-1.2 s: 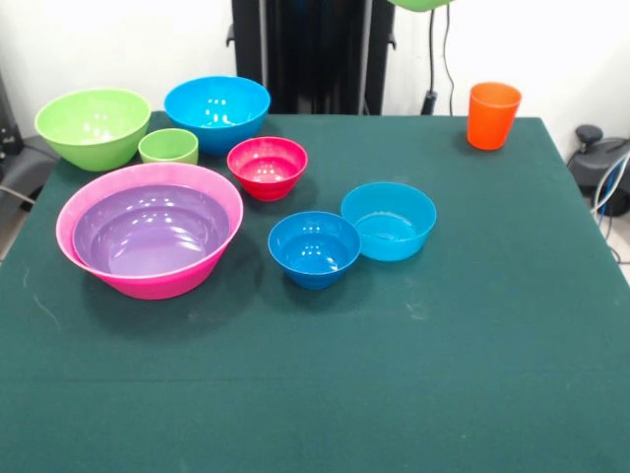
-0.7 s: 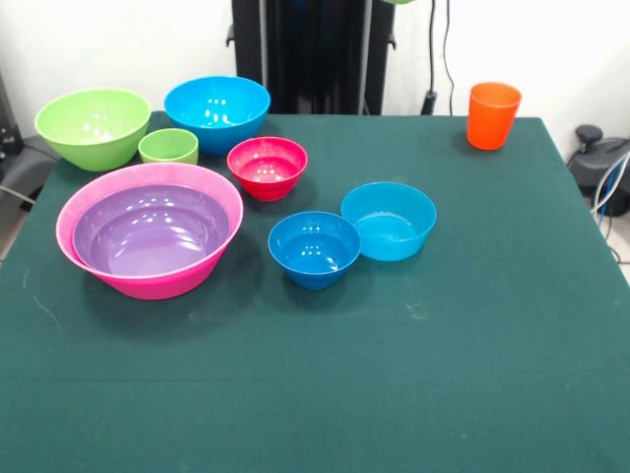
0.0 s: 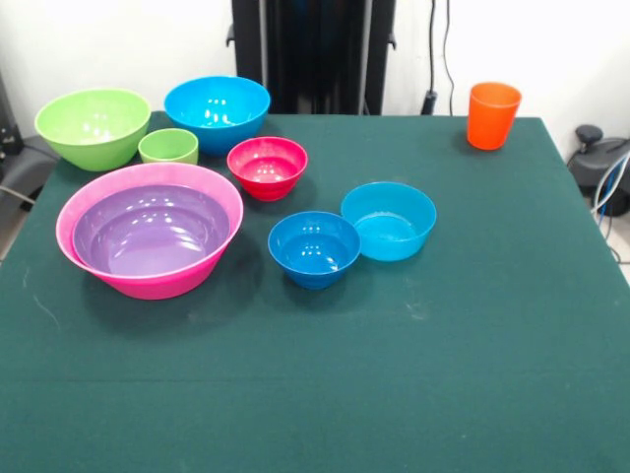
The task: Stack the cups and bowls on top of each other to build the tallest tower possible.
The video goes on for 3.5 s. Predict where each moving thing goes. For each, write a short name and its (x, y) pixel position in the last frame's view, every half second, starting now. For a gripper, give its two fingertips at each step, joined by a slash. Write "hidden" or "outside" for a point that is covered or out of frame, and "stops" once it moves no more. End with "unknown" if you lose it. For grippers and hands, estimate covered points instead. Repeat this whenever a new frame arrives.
light green bowl: hidden hidden (347, 3) (323, 18) (317, 54) (301, 67) (276, 82) (265, 89)
gripper: outside outside outside outside (259, 39)/(259, 39) (237, 55)/(237, 55) (212, 72)/(212, 72) (202, 82)/(202, 82)

